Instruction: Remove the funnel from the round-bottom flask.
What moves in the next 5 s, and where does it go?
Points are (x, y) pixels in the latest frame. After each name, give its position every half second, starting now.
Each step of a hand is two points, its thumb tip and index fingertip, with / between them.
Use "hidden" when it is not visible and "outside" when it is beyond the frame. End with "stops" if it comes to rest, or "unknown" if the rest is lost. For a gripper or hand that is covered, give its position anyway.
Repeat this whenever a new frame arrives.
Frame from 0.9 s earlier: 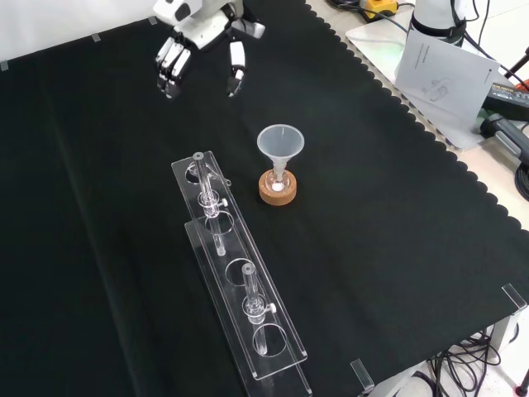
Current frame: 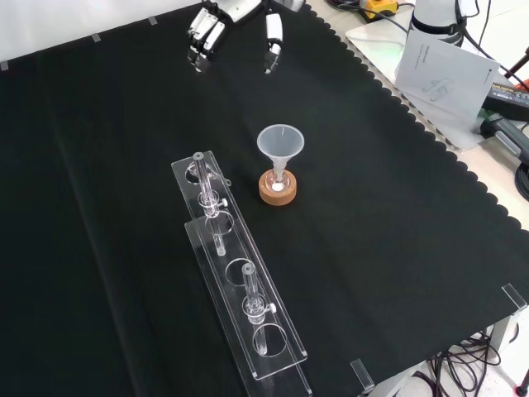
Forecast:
translucent plastic funnel: (280, 148) (280, 148) (280, 148) (280, 148) (280, 148) (280, 148) (280, 148) (280, 148) (282, 149) (284, 143) (286, 137)
white five-fingered robot hand: (267, 72)/(201, 70) (298, 83)/(224, 84) (313, 101)/(239, 105) (324, 118)/(252, 125) (327, 131)/(255, 140) (325, 139)/(253, 149) (323, 147)/(253, 159) (318, 150)/(252, 161) (315, 150)/(255, 162) (316, 146)/(257, 156) (317, 141)/(259, 148)

